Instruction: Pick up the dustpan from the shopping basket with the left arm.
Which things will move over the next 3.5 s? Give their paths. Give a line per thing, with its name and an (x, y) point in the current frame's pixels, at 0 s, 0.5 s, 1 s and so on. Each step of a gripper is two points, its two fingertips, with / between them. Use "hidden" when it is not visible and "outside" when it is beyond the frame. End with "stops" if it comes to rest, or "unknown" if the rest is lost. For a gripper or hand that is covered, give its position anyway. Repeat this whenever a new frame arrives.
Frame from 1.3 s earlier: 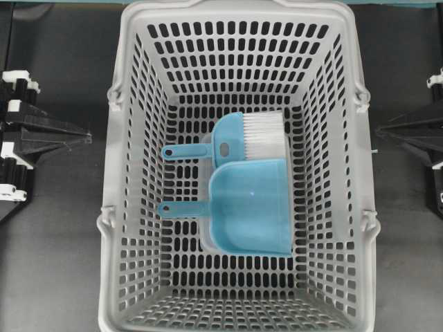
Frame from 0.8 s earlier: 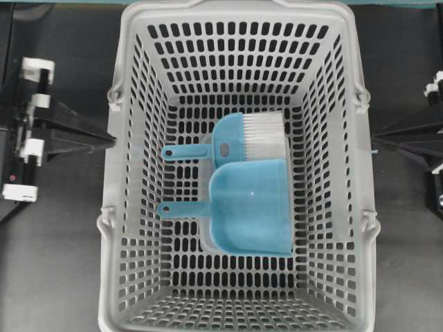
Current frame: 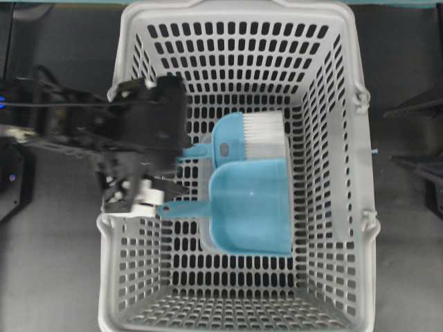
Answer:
blue dustpan: (240, 207) (240, 207) (240, 207) (240, 209) (239, 206) (242, 190) (244, 181) (247, 175)
robot's left gripper: (193, 145)/(187, 194) (200, 171)/(198, 220) (194, 184)/(191, 231) (194, 200)/(193, 218) (203, 194)/(202, 214) (196, 173)/(194, 197) (191, 169)/(189, 193) (199, 162)/(196, 186)
robot's right gripper: (406, 170)/(401, 111) (410, 169)/(404, 110) (414, 167)/(409, 107) (415, 166)/(410, 106) stops

